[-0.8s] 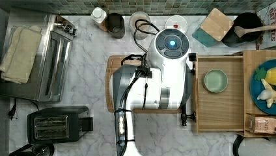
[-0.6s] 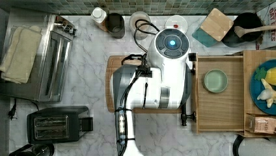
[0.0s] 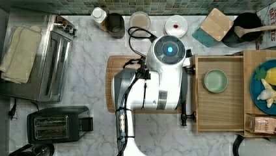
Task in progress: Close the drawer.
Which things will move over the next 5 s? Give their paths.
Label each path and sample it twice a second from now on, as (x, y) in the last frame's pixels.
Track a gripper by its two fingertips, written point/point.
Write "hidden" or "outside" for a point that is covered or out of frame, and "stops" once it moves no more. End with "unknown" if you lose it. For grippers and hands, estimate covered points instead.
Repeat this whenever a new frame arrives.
wooden drawer with black handle: (217, 93) (217, 93) (217, 93) (217, 93) (217, 93) (218, 93) (221, 93) (225, 93) (236, 93) (254, 93) (263, 93)
small green bowl: (215, 81) (215, 81) (215, 81) (215, 81) (215, 81) (216, 81) (219, 81) (223, 81) (234, 81) hidden hidden
gripper: (155, 71)/(151, 69) (150, 79)/(146, 78) (154, 87)/(150, 87) (156, 81)/(152, 81) (156, 83)/(153, 83) (166, 85)/(162, 85) (181, 87)/(177, 87) (187, 86)/(183, 86) (196, 86)/(193, 86) (216, 85)/(212, 86) (226, 85)/(223, 86)

